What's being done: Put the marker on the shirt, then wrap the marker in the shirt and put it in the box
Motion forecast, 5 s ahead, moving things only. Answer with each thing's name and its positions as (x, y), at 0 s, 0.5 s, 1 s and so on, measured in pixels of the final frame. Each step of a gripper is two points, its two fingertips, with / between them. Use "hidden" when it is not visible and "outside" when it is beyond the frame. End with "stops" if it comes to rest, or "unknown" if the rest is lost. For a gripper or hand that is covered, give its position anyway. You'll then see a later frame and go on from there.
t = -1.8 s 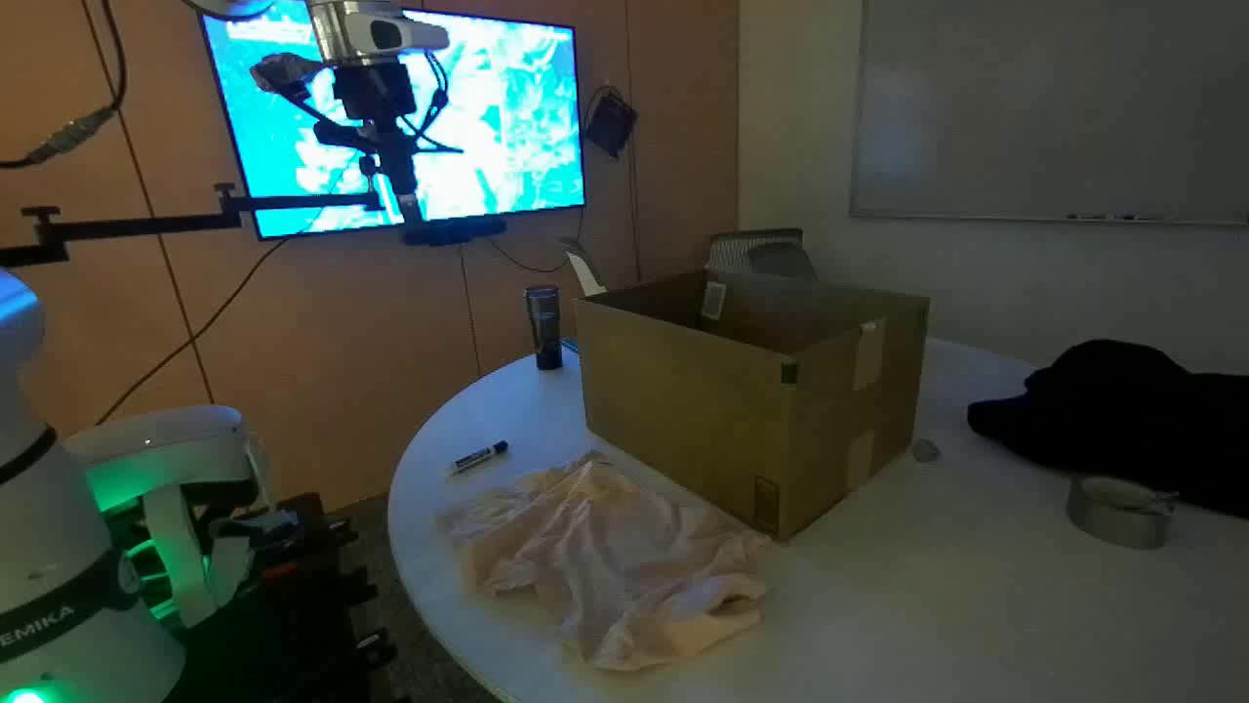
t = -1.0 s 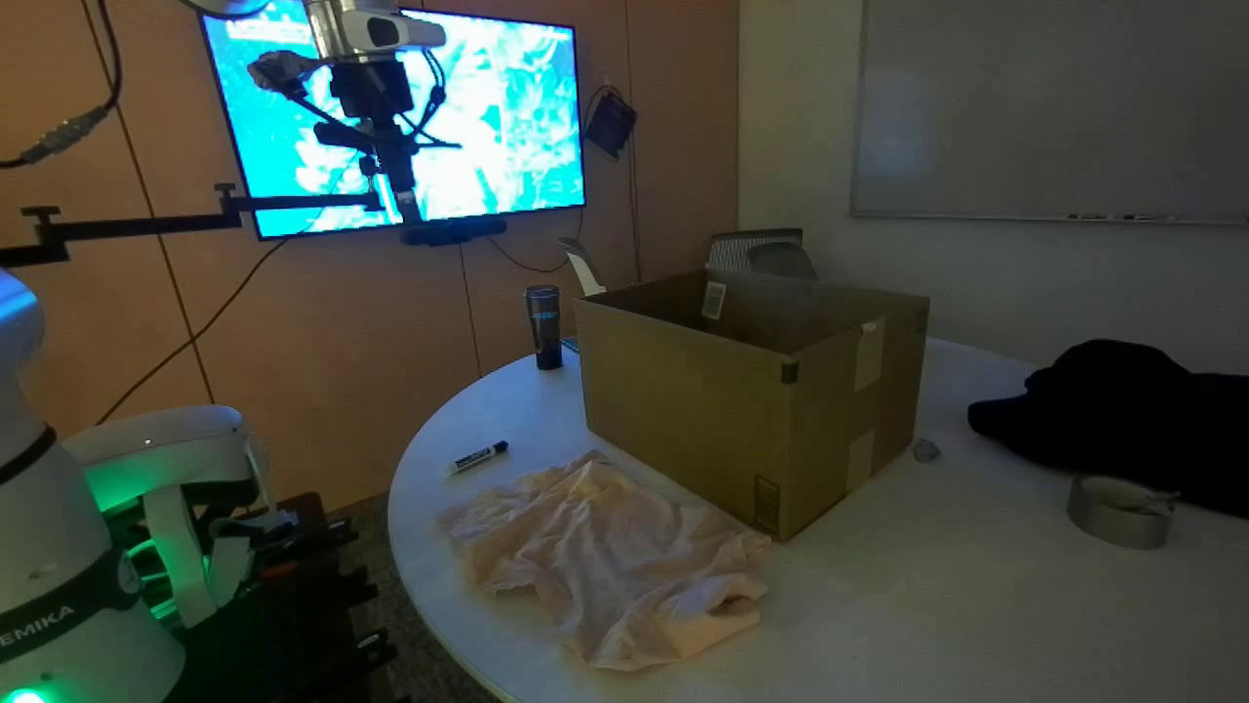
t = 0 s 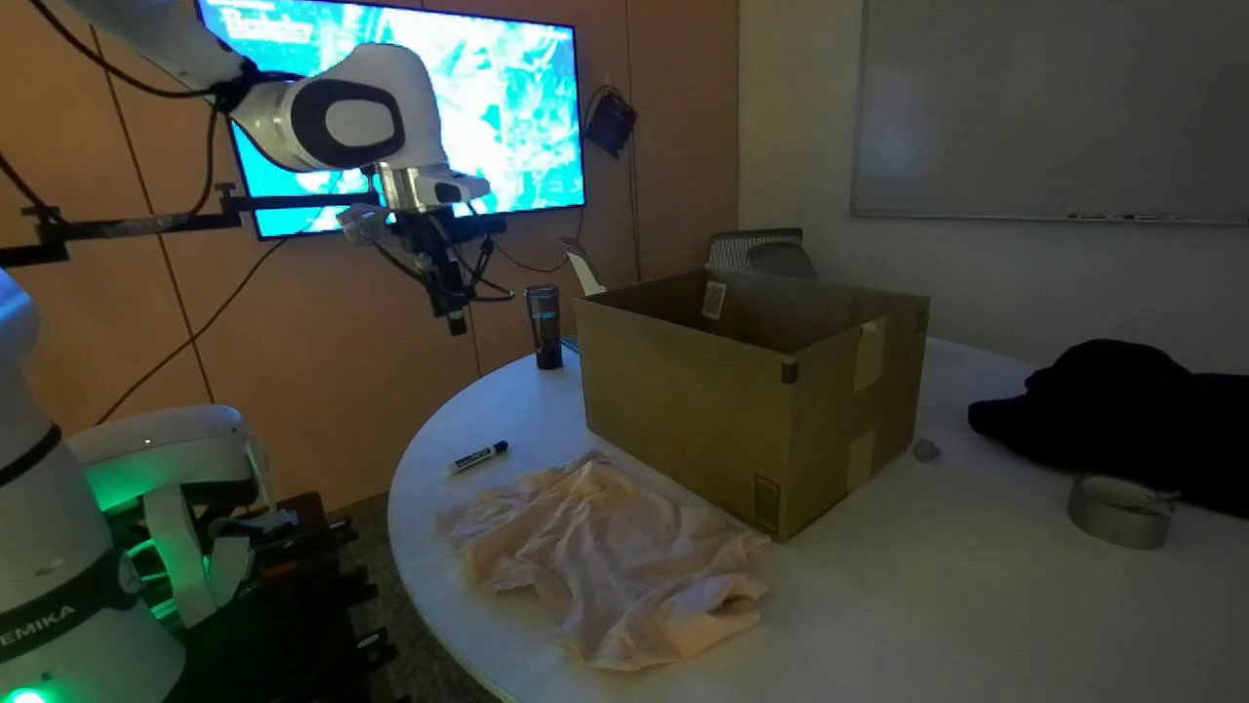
gripper: (460, 333)/(444, 317) (448, 370)/(426, 353) (444, 393)/(418, 375) (449, 411)/(423, 391) (451, 432)/(426, 411) (459, 450)/(432, 429) (469, 458)/(442, 439) (475, 463)/(449, 444) (475, 467)/(450, 447) (474, 469)/(452, 450) (471, 464)/(462, 456)

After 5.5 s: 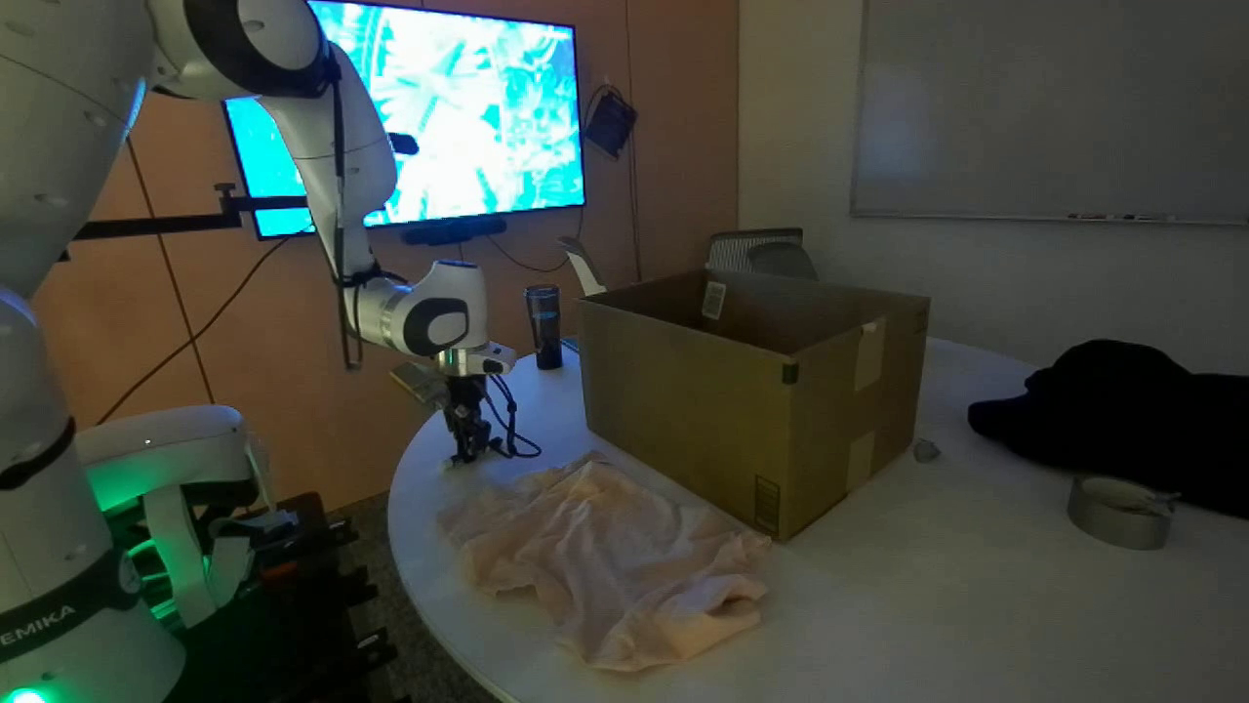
black and white marker: (472, 453) (487, 442) (501, 430) (529, 448) (565, 486) (602, 524) (616, 534) stops
gripper: (470, 462)/(465, 457) (474, 446)/(469, 442) (489, 432)/(483, 427) (536, 449)/(531, 444) (570, 481)/(565, 475) (598, 532)/(594, 526) (616, 549)/(612, 542) (622, 544)/(608, 525) (617, 511)/(599, 491) (564, 488)/(546, 469) (521, 472)/(501, 453)

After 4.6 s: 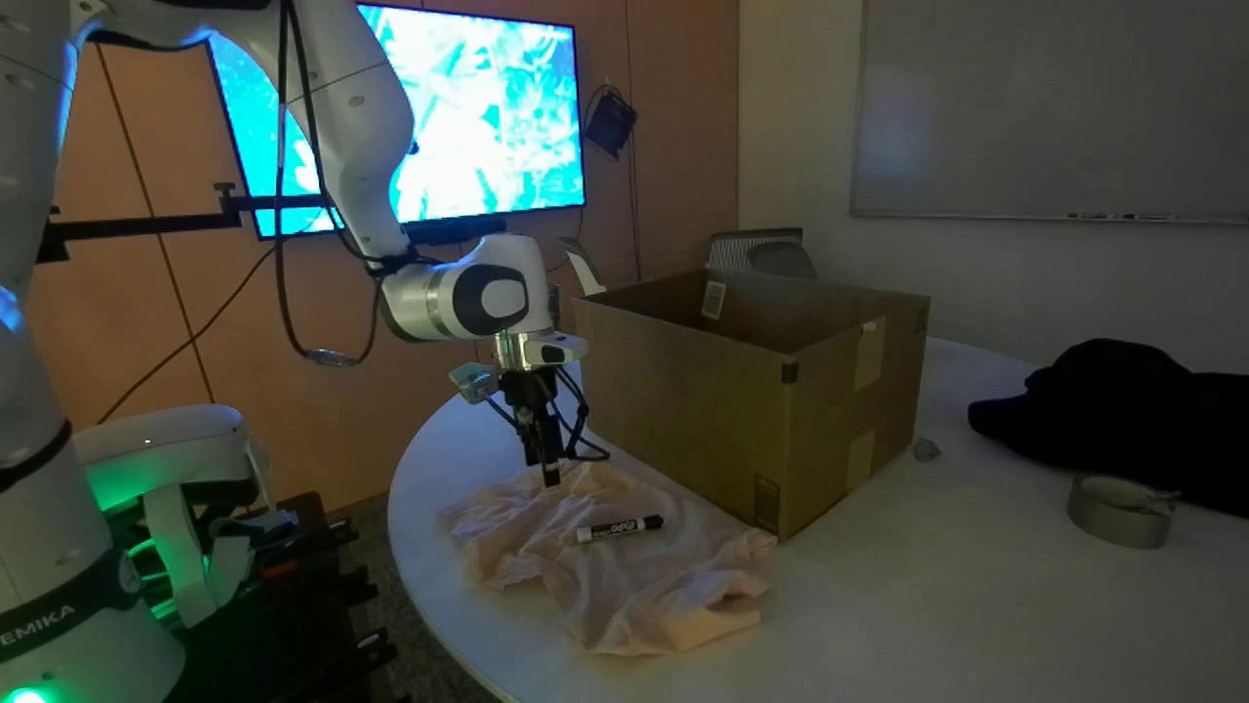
gripper: (553, 484)/(534, 466) (515, 472)/(496, 452) (501, 487)/(483, 467) (502, 498)/(486, 477) (505, 503)/(491, 480) (508, 500)/(501, 487) (514, 501)/(512, 498) (545, 480)/(544, 478) (565, 455)/(564, 453) (578, 486)/(578, 484) (600, 515)/(602, 510)

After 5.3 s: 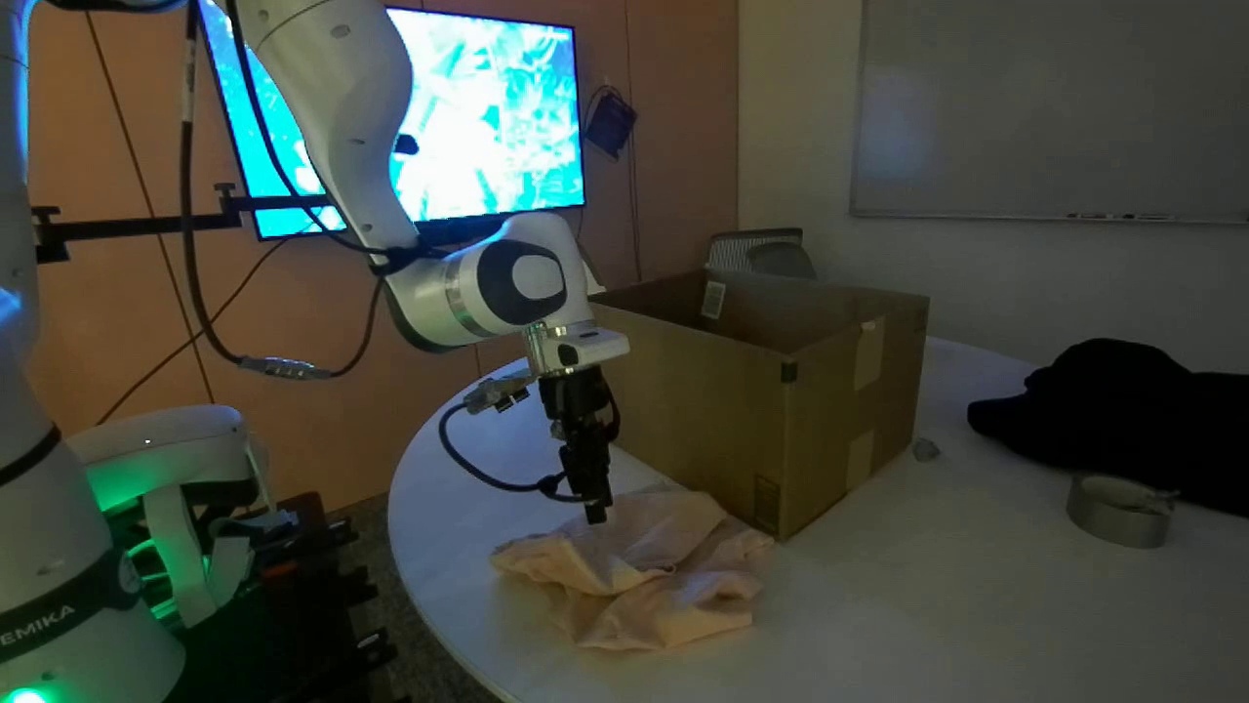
gripper: (600, 521)/(605, 507) (568, 528)/(582, 501) (548, 562)/(563, 526) (577, 626)/(584, 570) (703, 592)/(678, 542) (794, 608)/(753, 559) (821, 644)/(773, 589) (806, 646)/(756, 590) (761, 620)/(712, 562) (727, 626)/(680, 569) (712, 644)/(676, 598)

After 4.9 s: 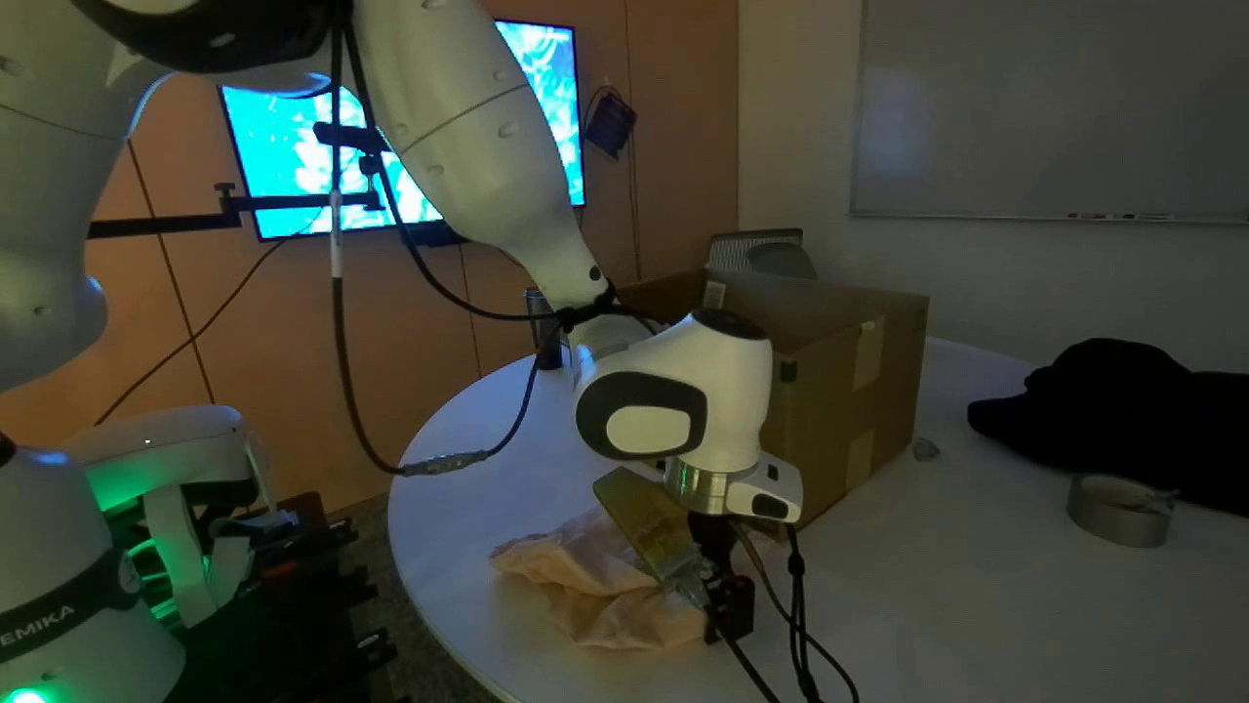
pale pink shirt: (638, 566) (636, 578) (628, 574) (614, 557) (595, 537) stops
gripper: (713, 644)/(671, 589) (705, 628)/(688, 606) (684, 586)/(681, 582) (648, 531)/(644, 528) (599, 502)/(595, 500) (582, 500)/(564, 491) (576, 483)/(537, 464) (564, 485)/(523, 464) (569, 512)/(529, 489) (586, 553)/(546, 527) (592, 567)/(553, 541)

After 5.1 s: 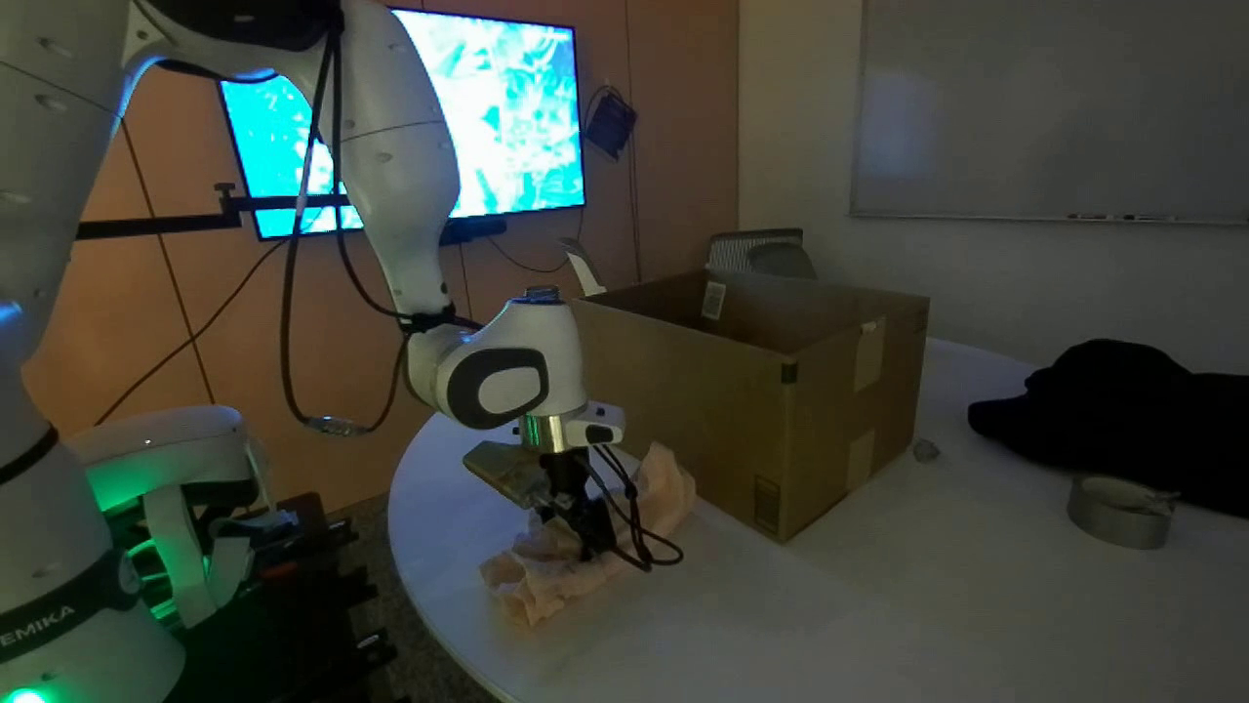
pale pink shirt: (589, 535) (589, 532) (579, 513) (560, 447) (556, 359) (569, 298) (613, 283) (661, 280) (677, 291) hidden hidden
gripper: (592, 568)/(554, 542) (585, 568)/(568, 555) (567, 533)/(567, 533) (560, 452)/(560, 452) (549, 369)/(549, 369) (565, 300)/(565, 300) (623, 276)/(623, 276) (665, 274)/(665, 274) (686, 282)/(684, 281) (697, 290)/(683, 283) (684, 259)/(660, 256)

